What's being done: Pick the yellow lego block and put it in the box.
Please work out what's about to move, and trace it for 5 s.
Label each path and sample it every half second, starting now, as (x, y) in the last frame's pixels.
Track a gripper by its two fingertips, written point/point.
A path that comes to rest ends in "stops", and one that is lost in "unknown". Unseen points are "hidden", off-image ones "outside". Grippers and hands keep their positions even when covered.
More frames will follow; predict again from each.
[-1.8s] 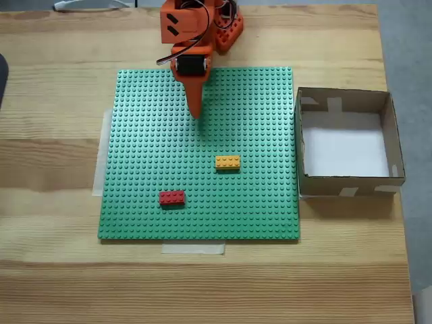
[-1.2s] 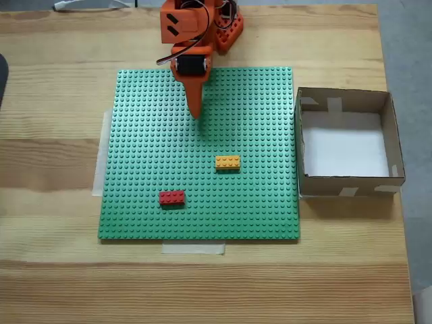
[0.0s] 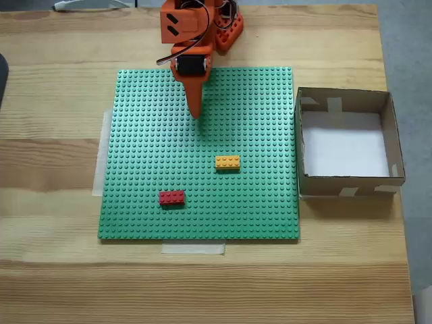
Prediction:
orange robot gripper: (196, 118)/(196, 116) (196, 118)/(196, 116) (196, 118)/(196, 116) (196, 118)/(196, 116) (196, 118)/(196, 116) (196, 118)/(196, 116) (196, 117)/(197, 115) (195, 111)/(196, 109) (205, 113)/(205, 110) (218, 140)/(217, 133) (231, 164)/(228, 148)

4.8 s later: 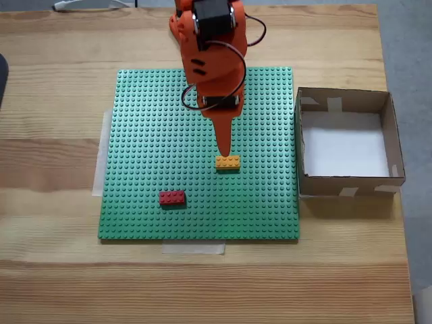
yellow lego block: (227, 163) (227, 163) (227, 163) (227, 163) (227, 163) (227, 163) (227, 163) (226, 161) (225, 158) (224, 155) (223, 154)
orange robot gripper: (225, 157)/(224, 146) (238, 176)/(233, 151) (238, 182)/(233, 152) (239, 186)/(233, 154) (242, 187)/(235, 155) (240, 178)/(234, 155) (237, 170)/(234, 155) (235, 166)/(232, 152) (232, 162)/(229, 150) (229, 159)/(227, 147) (227, 146)/(226, 141)

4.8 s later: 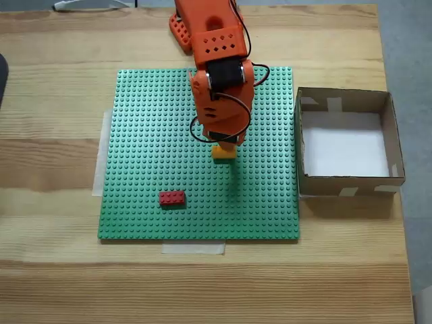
yellow lego block: (223, 152) (223, 157) (223, 157) (223, 157) (223, 157) (223, 157) (223, 157) (223, 157) (223, 157) (225, 161) (249, 148)
orange robot gripper: (227, 150)/(226, 142) (226, 141)/(225, 138) (230, 145)/(229, 142) (228, 139)/(228, 136) (226, 144)/(225, 133) (223, 164)/(221, 137) (226, 172)/(222, 142) (225, 175)/(221, 146) (223, 167)/(221, 151) (225, 169)/(223, 155) (251, 157)/(248, 142)

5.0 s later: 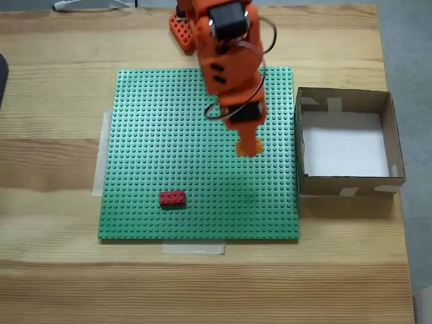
yellow lego block: (249, 148) (313, 111) (333, 113) (340, 126) (346, 139) (352, 153) stops
orange robot gripper: (251, 157)/(248, 142) (318, 118)/(310, 106) (343, 120)/(330, 107) (350, 129)/(334, 117) (355, 138)/(337, 126) (360, 146)/(340, 135) (338, 137)/(321, 122) (304, 126)/(292, 108) (249, 126)/(244, 109) (193, 126)/(195, 111) (191, 126)/(193, 113)

